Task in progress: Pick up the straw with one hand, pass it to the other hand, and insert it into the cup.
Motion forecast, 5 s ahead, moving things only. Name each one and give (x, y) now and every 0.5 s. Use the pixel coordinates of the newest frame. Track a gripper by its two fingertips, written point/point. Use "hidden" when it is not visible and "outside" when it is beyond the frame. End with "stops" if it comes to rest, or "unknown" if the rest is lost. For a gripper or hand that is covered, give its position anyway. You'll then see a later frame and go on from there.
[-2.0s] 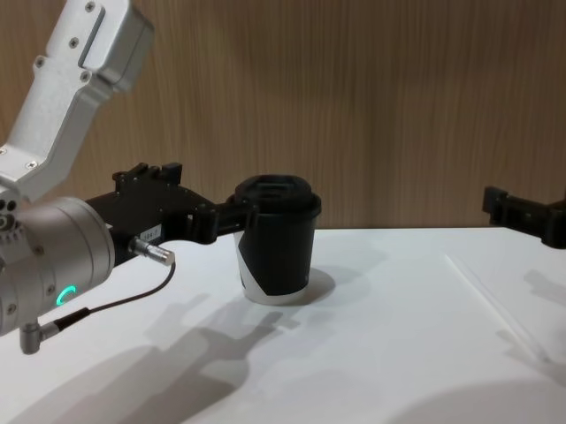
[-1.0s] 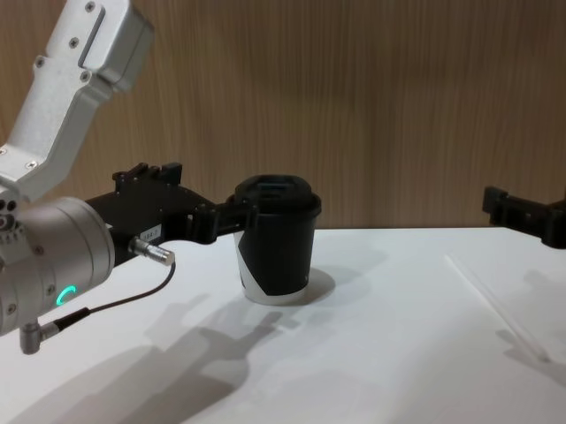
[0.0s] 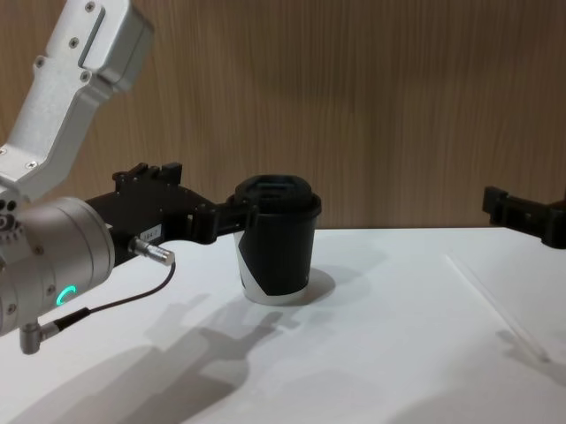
right gripper: (490, 202)/(564, 206) (504, 209)/(564, 213) (518, 229)/(564, 234) (516, 246)/(564, 251) (502, 256)/(564, 260) (490, 269)/(564, 273) (483, 283)/(564, 287) (478, 298)/(564, 302) (477, 312)/(564, 316) (480, 319)/(564, 323) (484, 322)/(564, 326)

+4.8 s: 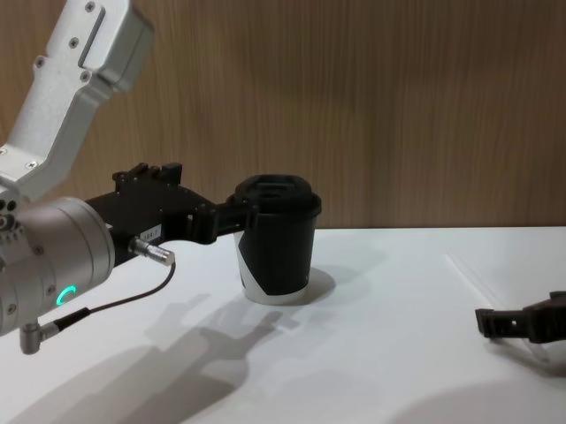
white straw: (495, 306) (495, 306) (492, 303) (488, 300) (489, 247) (491, 162) (488, 58) (469, 3) (441, 1) (425, 3) (422, 4)
left gripper: (250, 215)/(175, 173) (250, 215)/(175, 173) (250, 215)/(175, 173) (250, 215)/(175, 173) (250, 215)/(175, 173) (250, 215)/(175, 173) (250, 215)/(175, 173) (250, 215)/(175, 173) (250, 215)/(175, 173) (250, 214)/(175, 172) (267, 163)/(190, 139)
right gripper: (482, 322)/(564, 326) (488, 322)/(564, 326) (503, 322)/(550, 323) (519, 322)/(535, 320) (524, 273)/(534, 271) (526, 192)/(535, 189) (520, 88)/(529, 83) (497, 31)/(506, 24) (462, 22)/(472, 14) (446, 21)/(455, 13) (444, 23)/(454, 15)

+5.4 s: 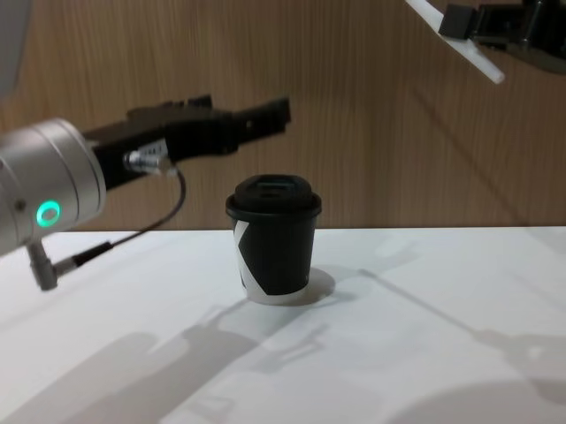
white straw: (421, 5) (421, 5) (421, 5) (421, 5) (421, 5) (421, 5) (421, 5) (421, 7) (419, 13) (409, 26) (357, 37)
left gripper: (284, 113)/(205, 106) (306, 29)/(229, 30) (330, 0)/(256, 0) (360, 0)/(289, 0) (386, 0)/(318, 0) (391, 0)/(342, 0) (380, 0)/(360, 0) (372, 0)/(365, 0) (370, 0)/(363, 0) (361, 0)/(354, 0) (328, 0)/(321, 0)
right gripper: (443, 25)/(453, 17) (443, 25)/(453, 17) (443, 25)/(453, 17) (443, 25)/(453, 17) (443, 25)/(453, 17) (443, 25)/(453, 17) (443, 25)/(453, 17) (440, 22)/(453, 20) (434, 18)/(454, 25) (419, 12)/(453, 32) (416, 9)/(460, 37)

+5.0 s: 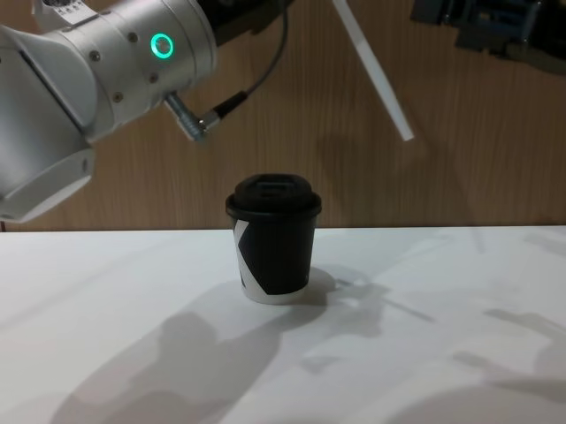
white straw: (357, 37) (319, 36) (280, 35) (272, 43) (271, 54) (270, 64) (271, 69) (272, 75) (273, 81) (268, 79) (266, 83)
left gripper: (328, 0)/(321, 0) (304, 0)/(296, 0) (281, 0)/(271, 0) (275, 2)/(265, 2) (275, 4)/(264, 3) (274, 6)/(264, 5) (275, 12)/(264, 11) (275, 19)/(264, 17) (276, 25)/(264, 23) (271, 23)/(260, 21) (269, 26)/(258, 25)

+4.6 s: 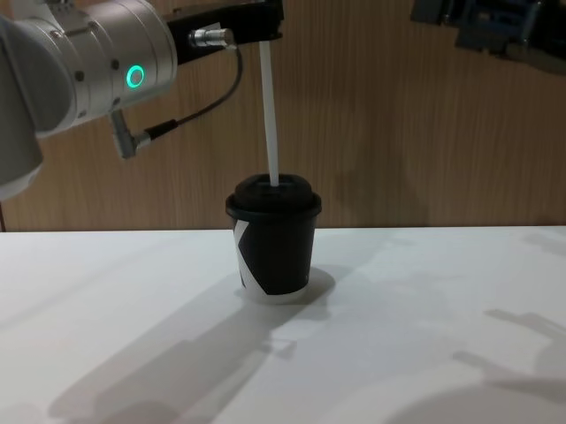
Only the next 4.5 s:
white straw: (267, 78) (266, 84) (264, 95) (262, 117) (268, 139) (267, 175) stops
left gripper: (270, 22)/(259, 20) (269, 27)/(257, 26) (267, 37)/(256, 36) (264, 58)/(253, 57) (272, 79)/(261, 77) (300, 70)/(249, 72) (296, 61)/(218, 68) (277, 59)/(204, 68) (263, 58)/(190, 69) (254, 59)/(174, 70)
right gripper: (416, 9)/(460, 37) (416, 9)/(460, 37) (416, 9)/(460, 37) (416, 9)/(460, 37) (416, 9)/(460, 37) (416, 9)/(460, 37) (416, 9)/(460, 37) (413, 15)/(460, 45) (412, 22)/(460, 52) (411, 28)/(461, 58)

